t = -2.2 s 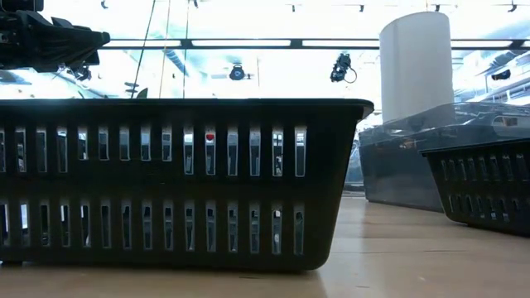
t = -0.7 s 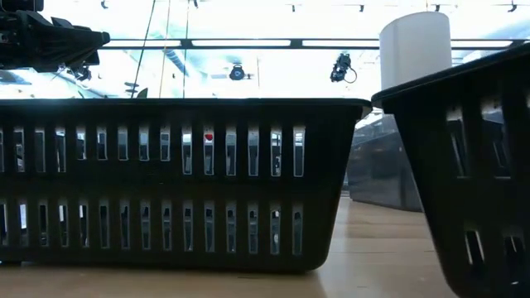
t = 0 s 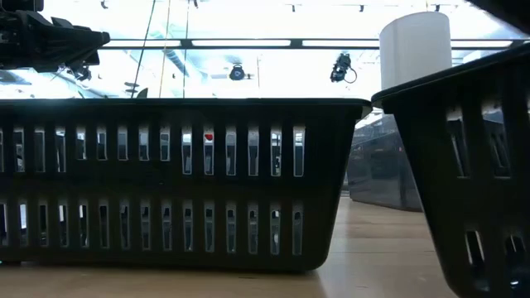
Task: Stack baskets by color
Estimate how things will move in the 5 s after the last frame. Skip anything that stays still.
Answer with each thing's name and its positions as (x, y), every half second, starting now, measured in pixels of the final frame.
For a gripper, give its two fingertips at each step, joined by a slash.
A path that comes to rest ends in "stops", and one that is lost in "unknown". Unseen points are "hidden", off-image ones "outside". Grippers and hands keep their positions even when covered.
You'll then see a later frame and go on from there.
black slotted basket: (153, 182) (153, 182) (153, 182) (153, 182) (153, 182) (153, 182) (153, 182) (153, 182) (160, 146) (170, 157) (181, 181)
black slotted basket: (493, 174) (491, 181) (489, 187) stops
black slotted basket: (515, 8) (502, 81) (489, 154) (487, 175) stops
robot's right gripper: outside outside outside outside outside (225, 67)/(224, 74) (171, 47)/(174, 67) (122, 107)/(140, 115) (130, 139)/(147, 139) (145, 157)/(158, 155) (170, 173)/(174, 171)

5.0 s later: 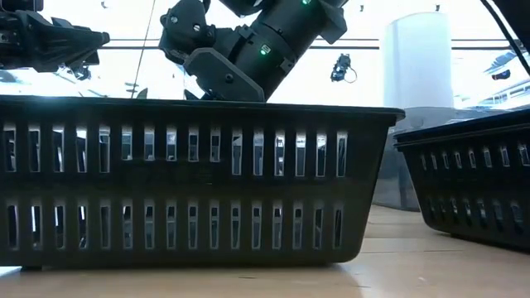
translucent gray bin: hidden hidden (291, 54) (390, 33) (437, 57) (437, 82) (421, 87) (411, 102) (419, 124) (424, 139) (424, 140)
robot's right gripper: (170, 173)/(174, 171) (183, 161)/(183, 161) (265, 12)/(265, 12) outside (461, 1)/(461, 2) (451, 60)/(451, 60) (433, 64)/(433, 64) (425, 93)/(425, 93) (428, 106)/(418, 112) (406, 10)/(393, 31) (409, 32)/(392, 45)

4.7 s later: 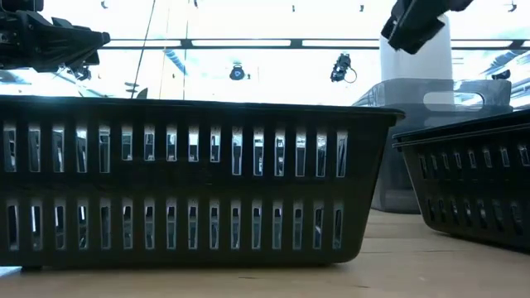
robot's left gripper: (106, 42)/(103, 42) (106, 42)/(103, 42) (106, 42)/(103, 42) (108, 35)/(106, 33) (118, 29)/(118, 29) (125, 72)/(125, 66) (125, 115)/(125, 109) (126, 142)/(122, 141) (118, 167)/(112, 168) (143, 147)/(143, 147) (234, 49)/(234, 49)
robot's right gripper: (405, 30)/(393, 47) (395, 26)/(382, 37) (408, 8)/(397, 17) outside outside (422, 7)/(410, 19) outside/(406, 11) outside/(408, 10) outside/(409, 11) outside/(409, 11) (415, 2)/(404, 15)

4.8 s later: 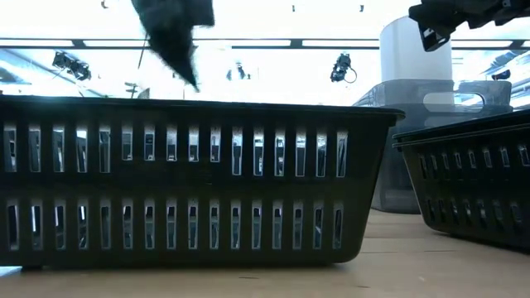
clear plastic bin: (195, 89) (250, 85) (305, 81) (311, 89) (316, 98) (316, 101) (315, 103) (303, 99) (287, 106) (289, 118) (290, 130)
robot's left gripper: (196, 90)/(196, 90) (275, 20)/(275, 20) (322, 61)/(322, 61) (333, 81)/(333, 81) (321, 96)/(321, 96) (318, 99)/(321, 96) (312, 101)/(313, 101) (296, 89)/(296, 89) (280, 95)/(280, 95) (278, 90)/(279, 90) (266, 80)/(259, 72)
robot's right gripper: outside/(409, 12) (409, 11)/(398, 23) outside outside outside outside outside outside outside outside/(417, 1) outside/(422, 4)

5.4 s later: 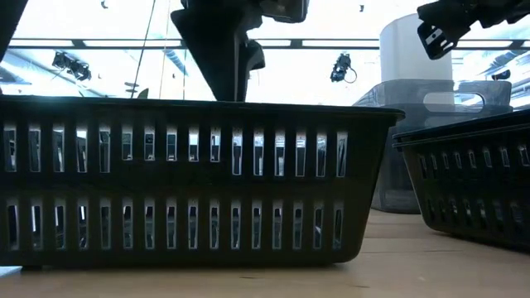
black slotted basket: (181, 181) (181, 181) (181, 181) (271, 68) (412, 11) (455, 65) (467, 113) (433, 104) (423, 140) (422, 146) (422, 146)
black slotted basket: (489, 189) (489, 189) (489, 189) (489, 189) (489, 189) (484, 190) (471, 190) (435, 190) (424, 187) stops
black slotted basket: (487, 175) (487, 175) (487, 175) (487, 175) (487, 175) (482, 175) (469, 174) (433, 168) (423, 167) stops
robot's left gripper: (232, 117)/(224, 110) (209, 138)/(198, 121) (190, 167)/(182, 161) (243, 124)/(243, 124) (402, 2)/(402, 2) (436, 65)/(436, 65) (421, 95)/(421, 94) (366, 119)/(367, 119) (344, 111)/(354, 90) (329, 115)/(327, 112) (301, 43)/(296, 36)
robot's right gripper: outside/(418, 13) outside/(415, 10) outside/(415, 10) outside/(418, 6) outside outside outside outside outside outside/(467, 5) (470, 10)/(454, 22)

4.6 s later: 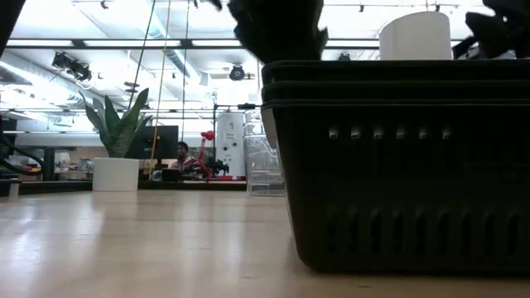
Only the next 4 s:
robot's left gripper: (322, 114)/(320, 111) (290, 38)/(285, 31) outside outside outside outside (43, 52)/(9, 40) (46, 43)/(13, 31) (46, 43)/(13, 31)
robot's right gripper: outside/(467, 13) (462, 18)/(448, 28) (457, 19)/(444, 30) (457, 18)/(444, 29) stops

